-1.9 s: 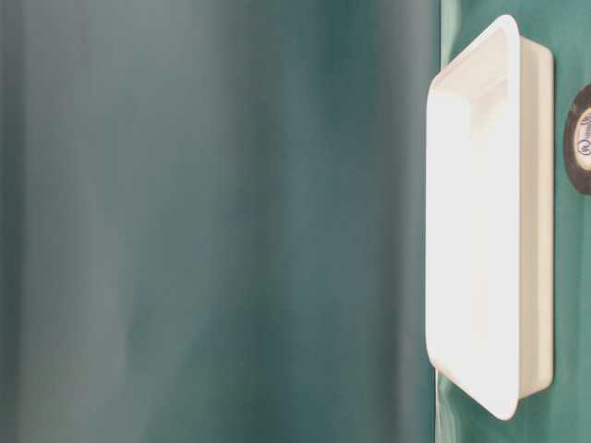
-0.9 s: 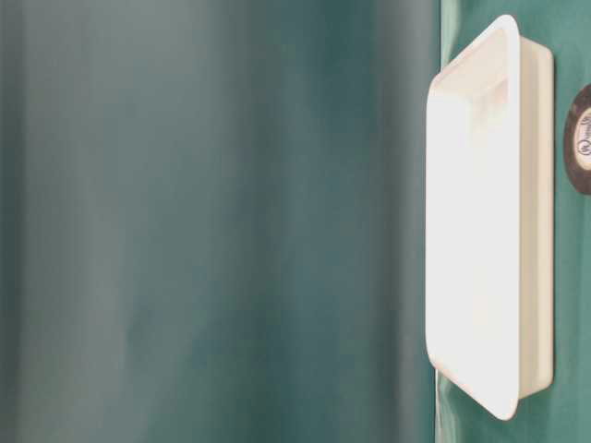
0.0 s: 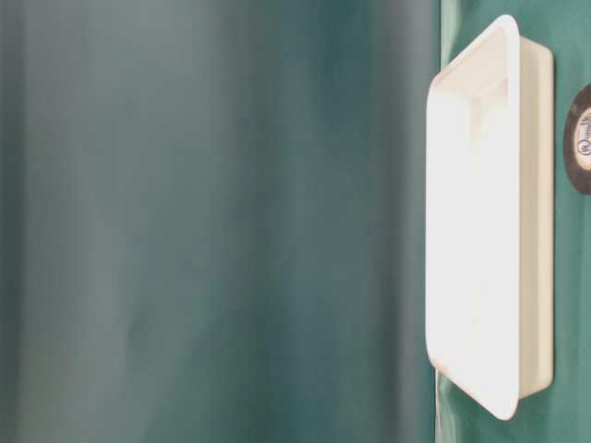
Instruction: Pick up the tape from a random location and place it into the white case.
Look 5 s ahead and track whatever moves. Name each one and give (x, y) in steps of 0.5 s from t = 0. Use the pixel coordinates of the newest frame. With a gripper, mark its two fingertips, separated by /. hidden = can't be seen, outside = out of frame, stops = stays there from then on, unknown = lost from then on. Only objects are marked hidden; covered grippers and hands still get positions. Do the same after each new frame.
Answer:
left gripper: outside (116, 349)/(148, 328) (127, 250)/(155, 246) (164, 155)/(185, 170) (224, 126)/(235, 148) (292, 118)/(290, 143) (360, 110)/(345, 137) (367, 107)/(350, 135) (380, 103)/(361, 132) (449, 100)/(430, 129) (576, 116)/(565, 133)

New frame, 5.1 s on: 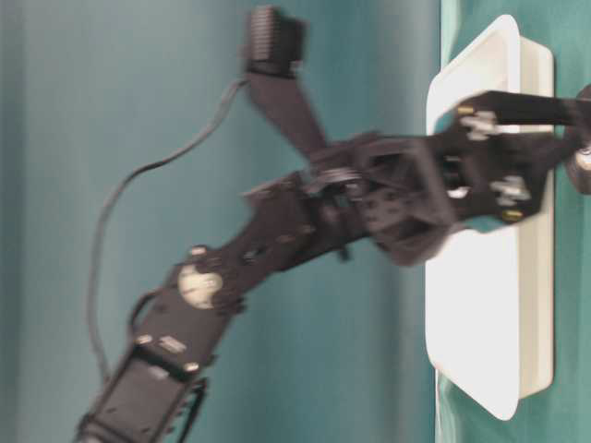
black tape roll: (587, 139) (587, 139) (587, 139) (587, 139) (589, 144) (508, 153) (426, 162) (316, 159) (206, 148) (181, 155) (156, 161)
left gripper: (589, 118)/(582, 134) (589, 124)/(586, 136) (589, 129)/(589, 138) (589, 127)/(589, 137) (589, 141)/(589, 142) (520, 144)/(514, 146) (447, 148)/(435, 151) (337, 141)/(327, 148) (218, 128)/(215, 141) (191, 136)/(187, 148) (164, 143)/(160, 155)

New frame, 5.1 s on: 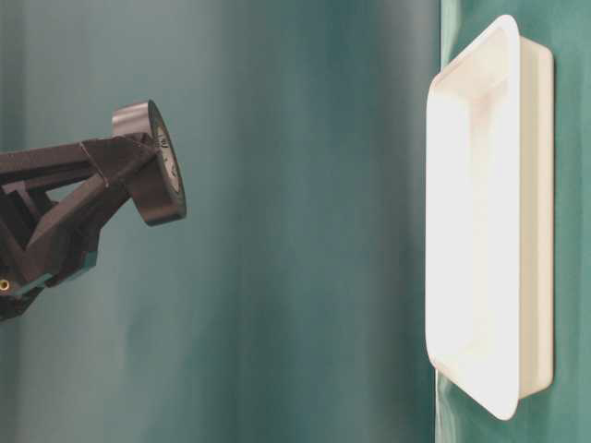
black tape roll: (150, 162) (186, 192) (222, 221) (231, 228) (300, 225) (411, 228) (470, 234) (477, 237) (487, 230) stops
left gripper: (157, 145)/(153, 157) (194, 173)/(188, 184) (232, 201)/(223, 212) (241, 208)/(232, 218) (313, 204)/(303, 215) (430, 208)/(420, 218) (493, 216)/(481, 223) (499, 220)/(487, 227) (503, 210)/(479, 224) (429, 210)/(407, 232) (312, 216)/(301, 241)

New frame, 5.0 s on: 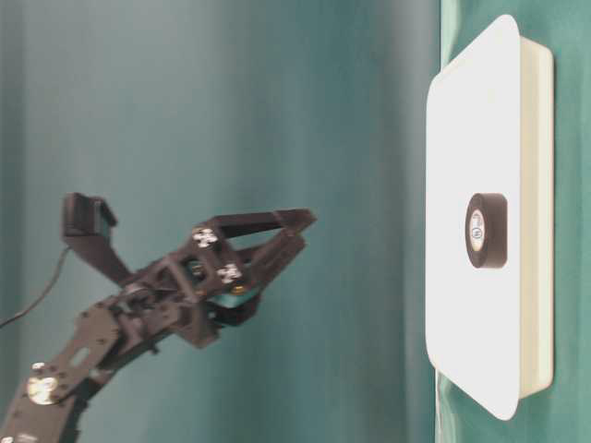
left gripper: (315, 216)/(304, 241) (278, 221)/(272, 245) (240, 226)/(240, 250) (218, 216)/(222, 235) (197, 235)/(203, 247) (147, 358)/(154, 368) outside outside outside outside outside

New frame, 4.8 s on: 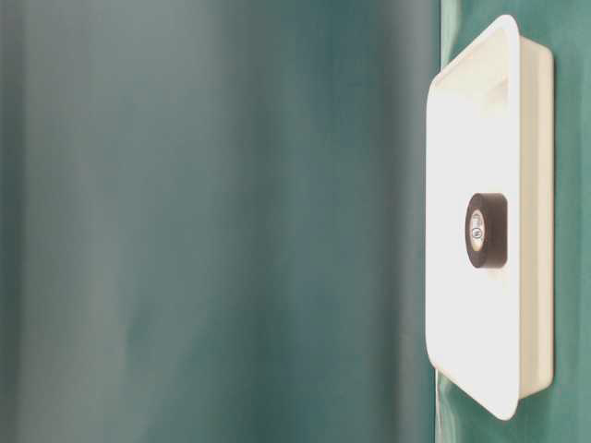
right gripper: outside outside (330, 63)/(292, 141) (355, 340)/(298, 361) (409, 441)/(336, 441) (527, 422)/(436, 425) (585, 399)/(488, 406) (588, 395)/(491, 403) (589, 377)/(589, 388) outside outside

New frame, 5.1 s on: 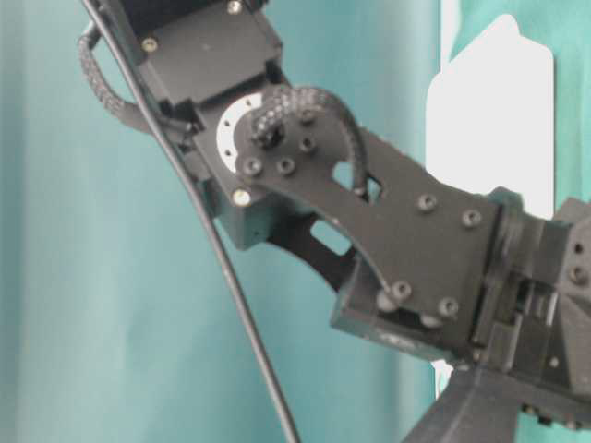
white tape roll: hidden hidden hidden hidden hidden hidden hidden (473, 323) (293, 303) (284, 295) (284, 296)
right gripper: outside outside outside outside outside outside outside (478, 340)/(442, 340) (298, 323)/(272, 326) (288, 316)/(263, 320) (288, 316)/(263, 320)

